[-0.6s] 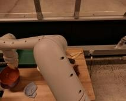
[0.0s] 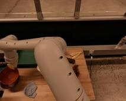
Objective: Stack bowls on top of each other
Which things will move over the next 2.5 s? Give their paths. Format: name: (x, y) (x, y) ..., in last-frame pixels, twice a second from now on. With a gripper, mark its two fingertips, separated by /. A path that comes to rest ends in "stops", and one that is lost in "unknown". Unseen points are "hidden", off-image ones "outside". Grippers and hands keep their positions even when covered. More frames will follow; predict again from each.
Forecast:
red bowl: (9, 76) (9, 77) (9, 78) (9, 79) (10, 79) (10, 80)
robot's right gripper: (12, 70)/(13, 69) (12, 72)/(12, 72) (10, 76)/(13, 71) (8, 79)/(15, 69) stops

